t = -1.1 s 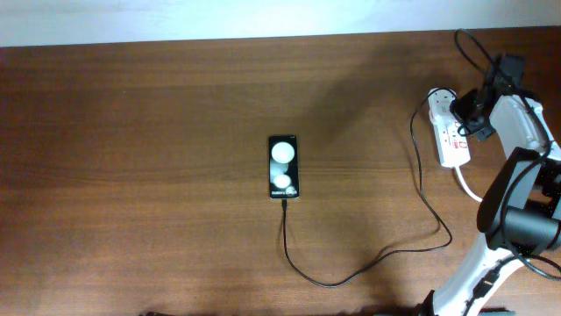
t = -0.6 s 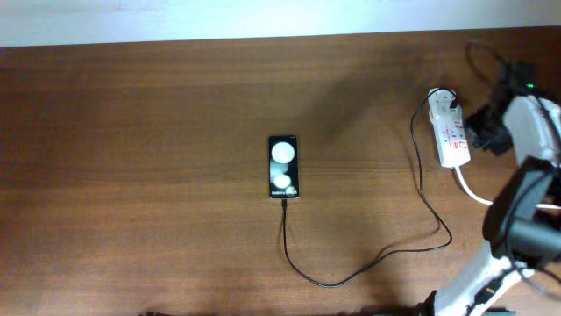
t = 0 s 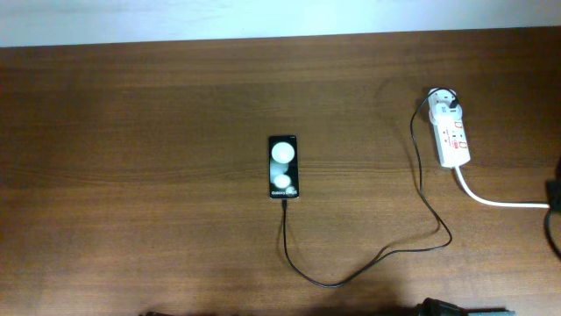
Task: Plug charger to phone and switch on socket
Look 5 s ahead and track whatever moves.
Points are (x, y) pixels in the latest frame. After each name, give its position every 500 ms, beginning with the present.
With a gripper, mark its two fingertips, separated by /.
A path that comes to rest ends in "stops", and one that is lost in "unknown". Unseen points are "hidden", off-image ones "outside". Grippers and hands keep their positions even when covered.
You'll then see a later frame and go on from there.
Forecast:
robot's left gripper: outside/(142, 314) (113, 216)/(158, 203) (143, 205)/(188, 196) (140, 206)/(184, 195) (125, 210)/(170, 195) (134, 204)/(183, 199) stops
robot's right gripper: outside outside outside outside outside (500, 294)/(544, 254) (408, 180)/(437, 183) (407, 186)/(447, 192) stops

